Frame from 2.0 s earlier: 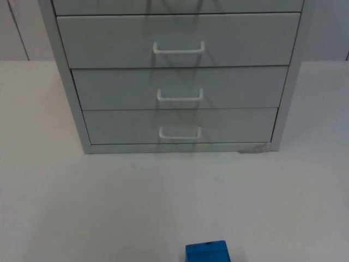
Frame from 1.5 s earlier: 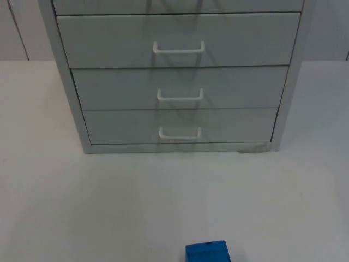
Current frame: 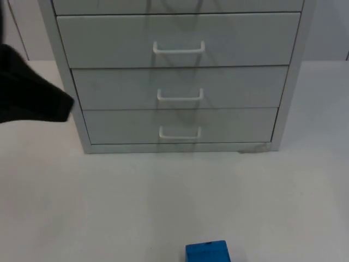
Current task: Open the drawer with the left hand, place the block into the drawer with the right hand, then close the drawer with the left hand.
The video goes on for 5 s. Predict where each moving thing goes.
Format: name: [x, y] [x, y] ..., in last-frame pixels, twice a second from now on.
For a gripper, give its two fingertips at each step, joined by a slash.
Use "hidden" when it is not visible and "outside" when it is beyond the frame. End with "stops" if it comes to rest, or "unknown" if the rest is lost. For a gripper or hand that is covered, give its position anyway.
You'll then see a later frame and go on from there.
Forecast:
gray drawer with white handle: [181, 126] [181, 126] [181, 126] [181, 126] [181, 140] [182, 154] [182, 159] [182, 163] [182, 161] stops
left gripper: [65, 116]/[71, 102] [132, 146]/[128, 126] [171, 185]/[169, 118] [191, 163]/[189, 123] [190, 182]/[189, 157] [189, 202]/[188, 192] [189, 215]/[189, 205] [191, 222]/[191, 206] [197, 203]/[200, 162] [204, 183]/[209, 118] [140, 127]/[143, 91]

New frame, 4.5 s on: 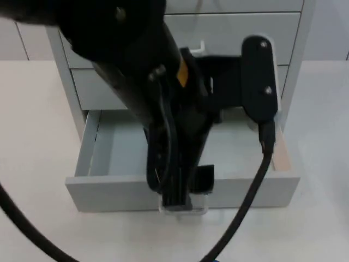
blue block: [210, 261] [210, 261] [210, 261] [210, 261] [210, 261] [210, 261] [210, 261] hidden [200, 255] [220, 137] [257, 87]
left gripper: [204, 183]/[209, 118] [140, 127]/[143, 91] [35, 59]/[41, 48] outside outside outside outside outside outside outside outside
right gripper: outside outside outside outside outside outside [295, 254]/[296, 239] [226, 261]/[240, 251] [200, 261]/[218, 245] [215, 156]/[238, 120] [248, 95]/[268, 59]

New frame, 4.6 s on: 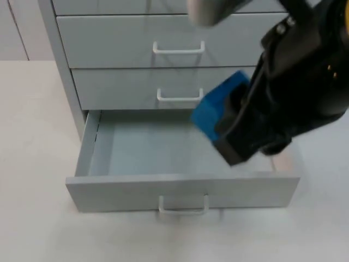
blue block: [225, 108] [266, 82] [209, 139] [199, 156] [196, 164] stops
right gripper: [219, 129]/[243, 90] [256, 86]/[274, 52] [197, 145]/[214, 117] [196, 136]/[208, 108] [216, 116]/[229, 82] [270, 99]/[301, 44] outside outside outside outside outside

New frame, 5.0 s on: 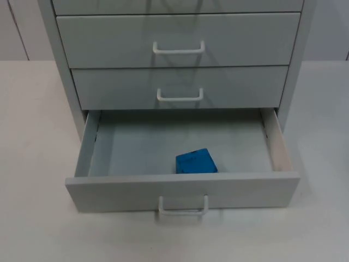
gray drawer with white handle: [183, 160] [183, 160] [183, 160] [183, 160] [183, 160] [182, 152] [182, 139] [181, 130] [181, 127] stops
blue block: [196, 164] [196, 164] [196, 164] [196, 164] [196, 164] [193, 151] hidden hidden hidden hidden hidden
left gripper: outside [55, 88]/[64, 68] [120, 127]/[123, 108] [175, 189]/[173, 175] [183, 215]/[180, 204] [174, 195]/[171, 185] [163, 165]/[160, 156] [155, 144]/[153, 135] [153, 141]/[150, 132] [151, 146]/[155, 134] [104, 98]/[135, 85]

